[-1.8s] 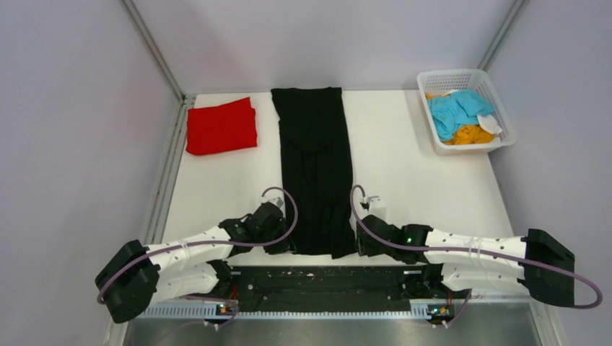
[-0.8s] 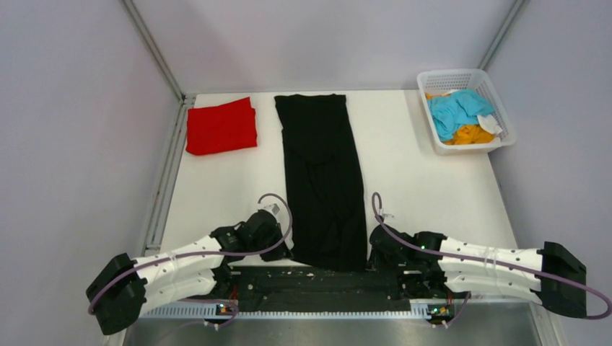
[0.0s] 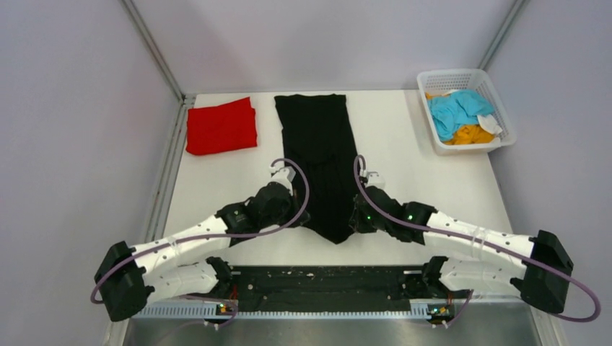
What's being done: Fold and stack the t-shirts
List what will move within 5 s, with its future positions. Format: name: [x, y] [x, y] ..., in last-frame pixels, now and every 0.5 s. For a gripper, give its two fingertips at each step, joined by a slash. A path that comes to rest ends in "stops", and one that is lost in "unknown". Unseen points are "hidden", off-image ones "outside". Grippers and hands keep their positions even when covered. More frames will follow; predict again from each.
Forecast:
black t-shirt: [320, 165] [319, 155] [319, 152] [318, 149] [318, 149] [318, 149] [319, 150] [324, 172] [324, 172] [322, 154] [322, 149]
robot's left gripper: [308, 216]/[308, 216] [290, 174]/[290, 174] [285, 155]/[285, 155] [284, 154]/[293, 150] [275, 173]/[296, 163] [284, 199]/[295, 193] [292, 199]/[292, 199] [287, 226]/[287, 226] [287, 223]/[287, 223] [282, 163]/[282, 163] [282, 129]/[282, 129]
robot's right gripper: [350, 222]/[351, 222] [352, 174]/[353, 174] [349, 150]/[350, 150] [344, 143]/[351, 143] [337, 156]/[360, 156] [353, 187]/[364, 188] [357, 192]/[358, 192] [361, 224]/[362, 224] [360, 222]/[361, 222] [360, 167]/[360, 167] [361, 135]/[362, 136]

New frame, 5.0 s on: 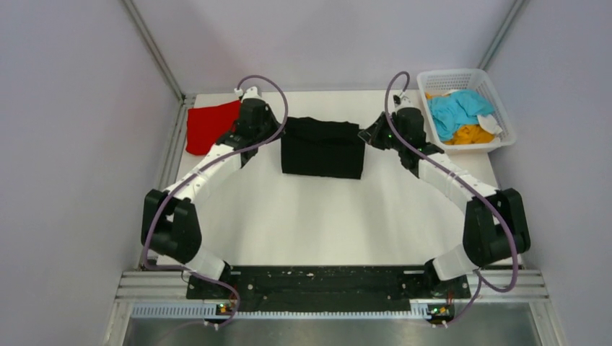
black t-shirt: [322, 148] [321, 146] [322, 145] [323, 145] [325, 144] [326, 144] [326, 144] [328, 143] [325, 142] [289, 122] [255, 105]
robot's left gripper: [282, 128]/[282, 128] [281, 123]/[281, 123] [271, 123]/[291, 112] [292, 119]/[309, 109] [290, 125]/[307, 114] [275, 132]/[294, 121] [280, 151]/[299, 140] [298, 144]/[308, 141] [302, 140]/[302, 140] [270, 108]/[270, 108] [245, 90]/[245, 90]
robot's right gripper: [361, 134]/[361, 134] [355, 125]/[356, 125] [350, 116]/[369, 123] [331, 116]/[348, 122] [334, 116]/[350, 125] [371, 110]/[395, 118] [384, 153]/[407, 158] [386, 165]/[409, 170] stops

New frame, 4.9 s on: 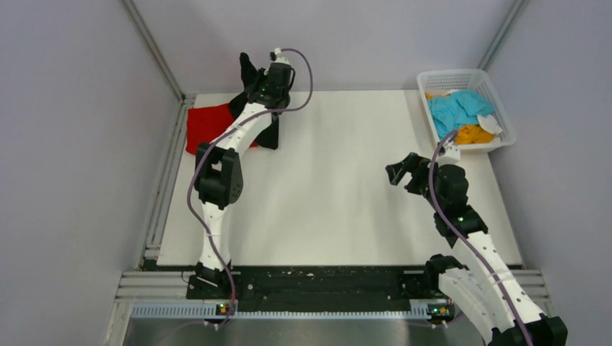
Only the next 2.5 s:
black t-shirt: [257, 106] [243, 98] [231, 101] [223, 115] [216, 123] [212, 125]
robot's left gripper: [247, 90]/[247, 91] [232, 79]/[232, 80] [218, 83]/[219, 83] [208, 105]/[208, 105] [191, 113]/[214, 113] [212, 115]/[236, 112]

